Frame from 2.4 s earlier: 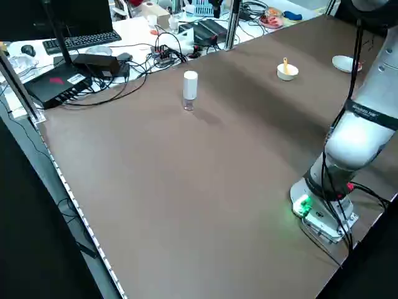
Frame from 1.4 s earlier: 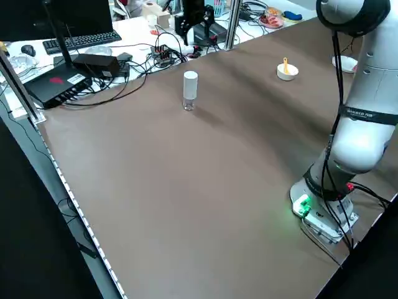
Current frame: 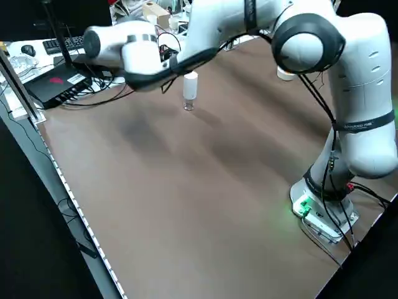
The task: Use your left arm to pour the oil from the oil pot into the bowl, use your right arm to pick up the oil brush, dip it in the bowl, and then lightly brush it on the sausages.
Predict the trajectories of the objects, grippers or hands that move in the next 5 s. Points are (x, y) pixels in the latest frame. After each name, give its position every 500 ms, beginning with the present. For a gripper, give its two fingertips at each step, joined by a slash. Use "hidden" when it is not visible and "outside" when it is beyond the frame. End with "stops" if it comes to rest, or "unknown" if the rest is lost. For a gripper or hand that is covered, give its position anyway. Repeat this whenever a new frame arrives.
left gripper: (173, 57)/(191, 69) (176, 68)/(194, 79) (179, 79)/(197, 89) (182, 88)/(199, 96) (183, 87)/(201, 95) (187, 86)/(202, 93) (190, 85)/(203, 91) (198, 79)/(209, 85) (213, 65)/(224, 70) (229, 50)/(240, 55) (246, 38)/(257, 42)

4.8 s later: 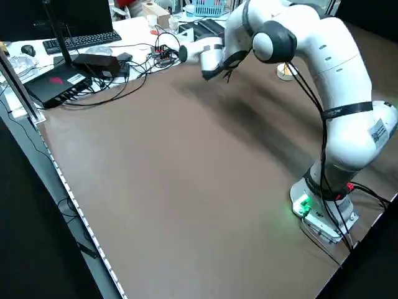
white and clear oil bottle: hidden hidden hidden (273, 67) (275, 66) (277, 65) (275, 59) (263, 45) (238, 48) hidden hidden
left gripper: (238, 41)/(249, 45) (258, 33)/(268, 36) (266, 44)/(277, 47) (268, 63)/(279, 66) (271, 62)/(281, 66) (274, 60)/(282, 66) (273, 54)/(280, 61) (261, 40)/(268, 47) (233, 44)/(244, 50) (210, 45)/(221, 51) (191, 70)/(203, 76)

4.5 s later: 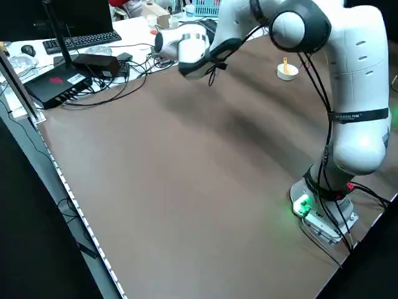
orange-handled oil brush: (285, 67) hidden hidden hidden hidden hidden hidden hidden (305, 45) (321, 46) (338, 46)
left gripper: (208, 45)/(220, 51) (190, 71)/(202, 78) (184, 79)/(196, 86) (181, 83)/(193, 89) (178, 86)/(190, 92) (177, 92)/(189, 98) (175, 99)/(187, 105) (174, 105)/(186, 111) (174, 105)/(186, 111) (169, 106)/(184, 114) (165, 108)/(182, 118)
right gripper: outside (290, 46)/(297, 50) (289, 48)/(295, 51) (288, 51)/(292, 53) (286, 53)/(290, 55) (287, 52)/(290, 54) (288, 51)/(291, 53) (290, 49)/(293, 50) (304, 39)/(307, 40) (319, 39)/(322, 39) (334, 39)/(337, 38)

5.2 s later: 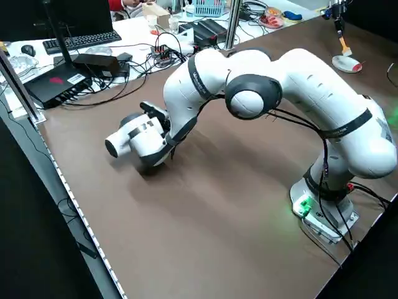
orange-handled oil brush: (345, 47) (351, 54) hidden hidden hidden (348, 61) (345, 62) (336, 64) (318, 63) (300, 62) (295, 64)
left gripper: (163, 109)/(182, 119) (157, 106)/(176, 116) (161, 83)/(180, 94) (177, 64)/(198, 68) (193, 49)/(214, 47) (204, 34)/(225, 29) (210, 26)/(231, 21) (209, 24)/(231, 20) (205, 25)/(227, 21) (201, 26)/(223, 23) (202, 26)/(222, 23)
right gripper: (340, 39)/(343, 37) (345, 46)/(348, 45) (346, 53)/(349, 51) (345, 55)/(348, 54) (343, 56)/(346, 55) (341, 56)/(344, 55) (337, 58)/(340, 56) (330, 58)/(333, 57) (315, 55)/(318, 55) (300, 52)/(303, 52) (295, 56)/(298, 56)

